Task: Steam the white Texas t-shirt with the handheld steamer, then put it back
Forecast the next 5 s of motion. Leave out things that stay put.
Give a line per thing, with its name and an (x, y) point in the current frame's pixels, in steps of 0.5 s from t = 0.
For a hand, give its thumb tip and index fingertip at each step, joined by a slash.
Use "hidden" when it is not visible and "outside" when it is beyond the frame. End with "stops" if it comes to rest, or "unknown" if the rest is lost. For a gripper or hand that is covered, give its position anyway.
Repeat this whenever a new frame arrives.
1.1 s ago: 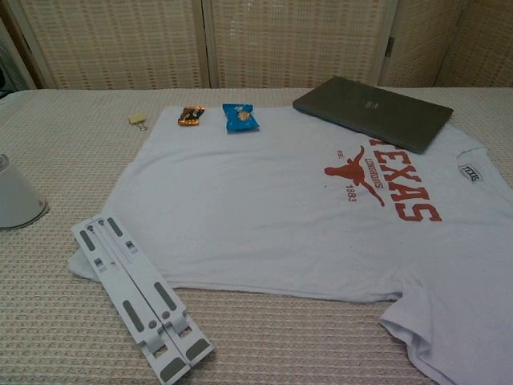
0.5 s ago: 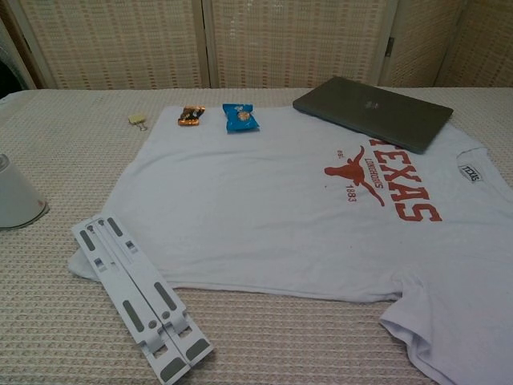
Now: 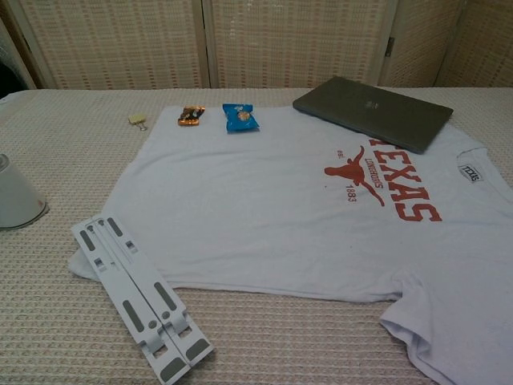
white handheld steamer: (2, 195) (2, 195) (2, 195) (7, 192) (26, 164) (102, 144) (208, 152) (226, 169) (181, 151) (121, 131) (185, 137)
left robot hand: outside outside outside outside outside outside (187, 152)/(200, 112) (208, 168)/(215, 134) (163, 153)/(166, 123) (101, 139)/(98, 108) (164, 143)/(164, 110)
right robot hand: outside outside outside outside outside outside (455, 249)/(385, 227) (459, 257)/(390, 236) (456, 256)/(389, 235) (454, 265)/(387, 245) (455, 267)/(388, 245)

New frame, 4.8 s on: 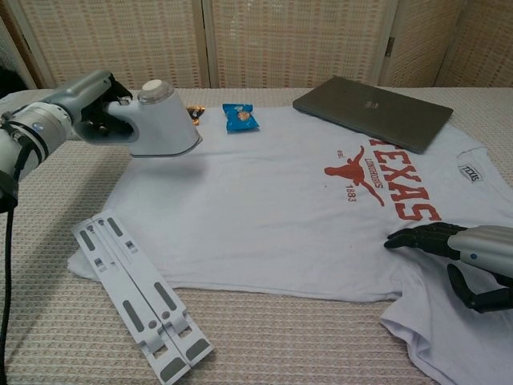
white handheld steamer: (153, 123) (233, 158) (200, 157) (158, 144) (156, 142) (192, 157) (192, 172) (183, 196) (150, 153) (47, 144) (34, 167)
left robot hand: (131, 132)/(130, 99) (212, 160)/(216, 127) (182, 159)/(188, 128) (139, 150)/(140, 120) (136, 149)/(137, 119) (173, 160)/(177, 129) (171, 173)/(177, 141) (160, 196)/(171, 163) (125, 158)/(135, 121) (23, 153)/(22, 120) (13, 174)/(22, 132)
right robot hand: (450, 266)/(385, 245) (461, 267)/(394, 245) (464, 267)/(397, 245) (461, 268)/(393, 246) (461, 268)/(393, 246) (464, 266)/(396, 245) (464, 268)/(395, 246) (467, 270)/(397, 247) (473, 249)/(409, 215) (511, 183)/(459, 139) (511, 160)/(482, 116)

